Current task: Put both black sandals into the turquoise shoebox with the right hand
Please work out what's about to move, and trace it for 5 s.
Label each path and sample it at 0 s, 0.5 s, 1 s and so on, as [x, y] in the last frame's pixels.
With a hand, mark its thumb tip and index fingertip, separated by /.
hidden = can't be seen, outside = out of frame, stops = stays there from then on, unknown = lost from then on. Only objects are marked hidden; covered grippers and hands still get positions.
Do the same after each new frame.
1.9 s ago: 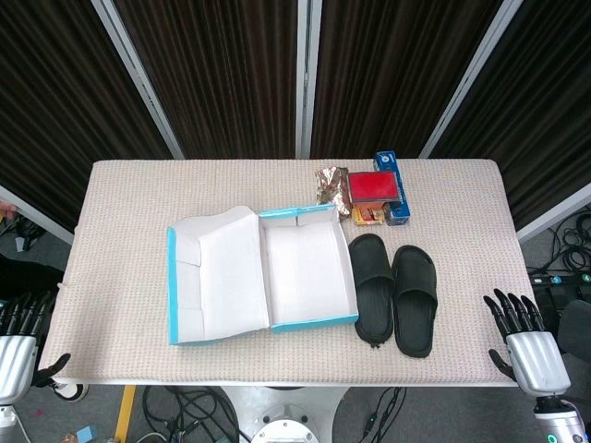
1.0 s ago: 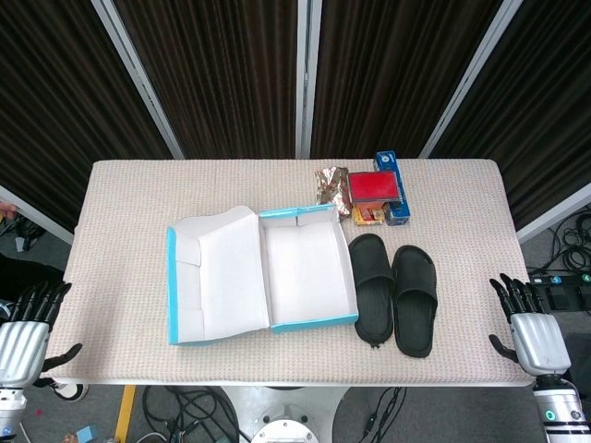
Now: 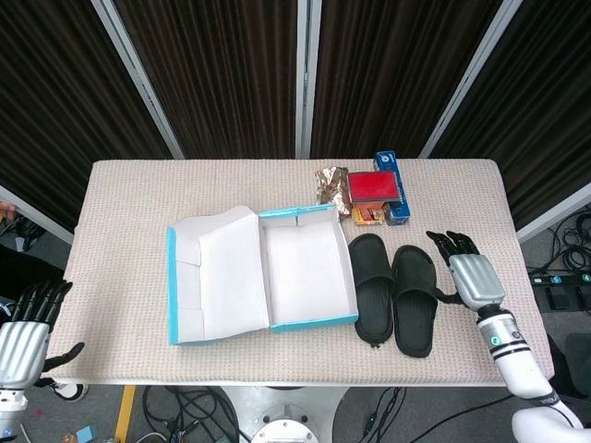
black sandal: [371, 288] [371, 288] [371, 288] [371, 288] [371, 288] [371, 288] [371, 288] [371, 290] [374, 287] [393, 274] [370, 262]
left robot hand: [82, 344]/[71, 282] [91, 351]/[83, 289] [95, 355]/[86, 292] [93, 356]/[83, 293] [86, 353]/[72, 291] [81, 354]/[66, 291] [80, 356]/[65, 293] [79, 356]/[63, 293] [87, 359]/[74, 294] [97, 361]/[87, 296] [97, 362]/[86, 296]
right robot hand: [434, 290]/[427, 233] [399, 281]/[387, 233] [382, 280]/[370, 235] [379, 280]/[367, 235] [374, 279]/[363, 237] [371, 278]/[361, 240] [371, 278]/[363, 243] [371, 278]/[365, 246] [376, 274]/[369, 241] [400, 265]/[392, 227] [386, 259]/[374, 212]

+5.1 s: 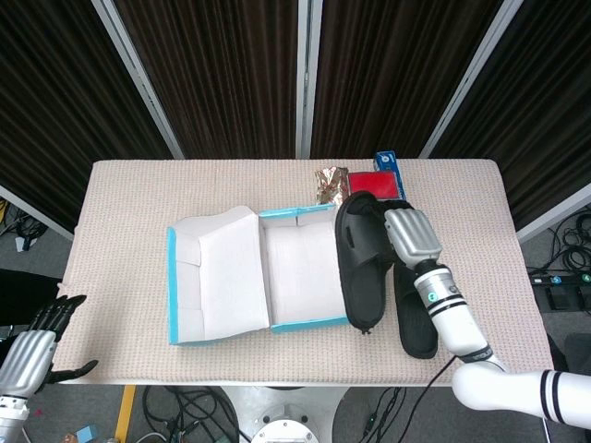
black sandal: [363, 259] [303, 258] [285, 259] [284, 259] [277, 259] [274, 262] [272, 266] [273, 268] [273, 268] [274, 271] [276, 274]
left robot hand: [97, 362]/[85, 296] [87, 359]/[73, 295] [82, 356]/[66, 291] [80, 352]/[64, 289] [78, 349]/[62, 287] stops
right robot hand: [380, 258]/[368, 209] [322, 256]/[306, 207] [304, 254]/[290, 210] [304, 251]/[287, 211] [297, 250]/[279, 212] [293, 253]/[275, 217] [291, 259]/[274, 223] [292, 260]/[274, 225] [292, 259]/[273, 224] [293, 263]/[270, 223] [299, 267]/[272, 218]

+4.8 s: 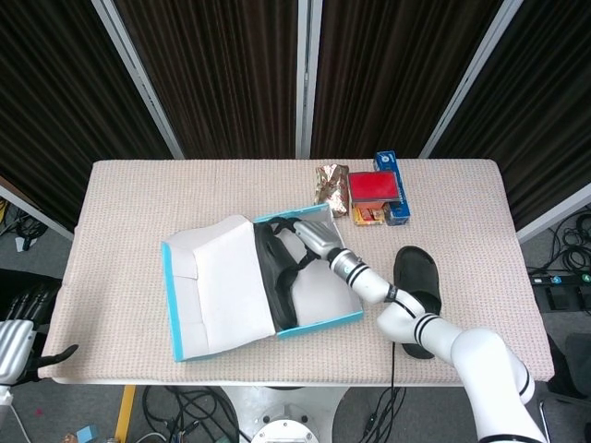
black sandal: [417, 301] [417, 301] [417, 301] [417, 301] [417, 301] [417, 301] [417, 301] [417, 302] [419, 302] [425, 297] [428, 281]
left robot hand: [77, 346]/[61, 286] [80, 347]/[65, 286] [81, 347]/[67, 284] [76, 344]/[65, 282] [74, 343]/[65, 282] [75, 347]/[67, 286] [76, 349]/[69, 288] [78, 353]/[71, 291] [80, 355]/[73, 293] [83, 356]/[78, 294] [89, 356]/[85, 294]
right robot hand: [296, 268]/[268, 221] [304, 266]/[279, 212] [350, 262]/[321, 203] [425, 275]/[391, 219] [441, 305]/[418, 248] [433, 303]/[413, 249] [423, 297]/[401, 247] [419, 294]/[398, 249] [420, 291]/[401, 252] [425, 287]/[409, 249] [432, 277]/[416, 236]

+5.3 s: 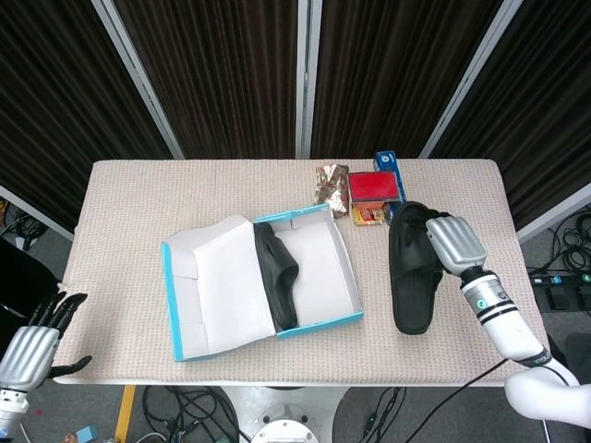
black sandal: [415, 266] [347, 266] [321, 254] [317, 257] [315, 260] [313, 261] [317, 266] stops
left robot hand: [90, 357]/[87, 294] [81, 356]/[75, 294] [76, 352]/[68, 290] [76, 350]/[68, 289] [75, 348]/[68, 286] stops
right robot hand: [427, 269]/[413, 221] [365, 265]/[350, 217] [339, 250]/[324, 203] [335, 251]/[318, 207] [332, 252]/[315, 211] [330, 252]/[312, 215] [333, 259]/[314, 223] [333, 261]/[304, 206] [330, 274]/[303, 220] [326, 289]/[298, 239] [345, 283]/[313, 234]

